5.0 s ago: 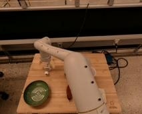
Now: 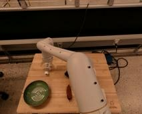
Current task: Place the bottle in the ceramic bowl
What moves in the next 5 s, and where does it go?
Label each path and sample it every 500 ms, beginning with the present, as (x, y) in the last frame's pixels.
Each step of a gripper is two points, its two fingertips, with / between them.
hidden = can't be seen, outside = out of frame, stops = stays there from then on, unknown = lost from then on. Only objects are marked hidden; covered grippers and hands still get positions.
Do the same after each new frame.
small clear bottle with white cap: (47, 68) (47, 68) (47, 68) (47, 68) (47, 68) (46, 68) (46, 67) (45, 67) (44, 69) (41, 75) (38, 81)
robot's right gripper: (55, 70)/(42, 68) (55, 69)/(42, 68) (55, 69)/(42, 68) (55, 69)/(42, 68) (55, 68)/(42, 67) (53, 68)/(41, 67) (48, 69)/(45, 69) (47, 67)/(46, 67) (45, 68)/(44, 68) (41, 73)/(40, 73) (38, 81)/(37, 81)

